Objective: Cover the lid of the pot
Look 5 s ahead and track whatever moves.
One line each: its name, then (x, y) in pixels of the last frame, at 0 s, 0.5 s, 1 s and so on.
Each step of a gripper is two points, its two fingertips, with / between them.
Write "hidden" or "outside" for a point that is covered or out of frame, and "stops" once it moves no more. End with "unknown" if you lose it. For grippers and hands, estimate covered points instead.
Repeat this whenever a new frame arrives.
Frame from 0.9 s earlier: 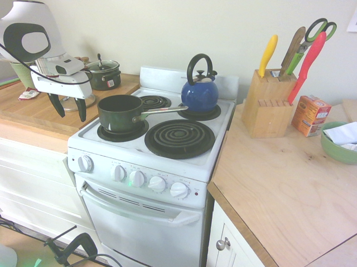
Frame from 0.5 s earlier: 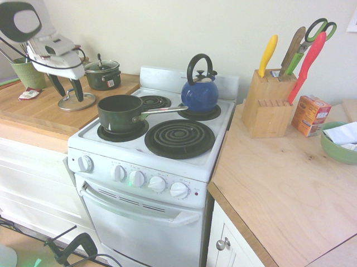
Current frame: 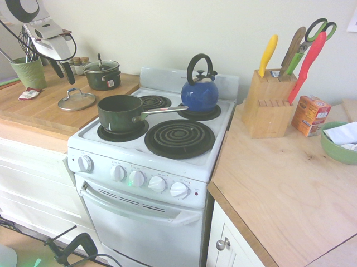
glass pot lid: (77, 100) (77, 100) (77, 100) (77, 100) (77, 100) (78, 100) (81, 99) (84, 86) (92, 75) (103, 86) (114, 98)
gripper: (72, 82)/(62, 77) (79, 88)/(75, 83) (74, 93)/(70, 89) (71, 98)/(67, 94) (74, 96)/(72, 93) (78, 95)/(77, 94) (82, 93)/(82, 93) (86, 83)/(86, 83) (91, 62)/(91, 62) (103, 78)/(103, 78) (113, 89)/(113, 89)

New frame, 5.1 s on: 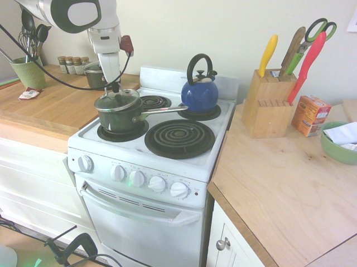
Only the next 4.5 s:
gripper: (115, 90)/(115, 90) (118, 90)/(118, 90) (125, 87)/(125, 87) (123, 88)/(123, 88) (121, 92)/(121, 92) (119, 87)/(119, 87) (117, 92)/(117, 92) (120, 88)/(120, 88) (119, 91)/(119, 91) (120, 93)/(120, 93)

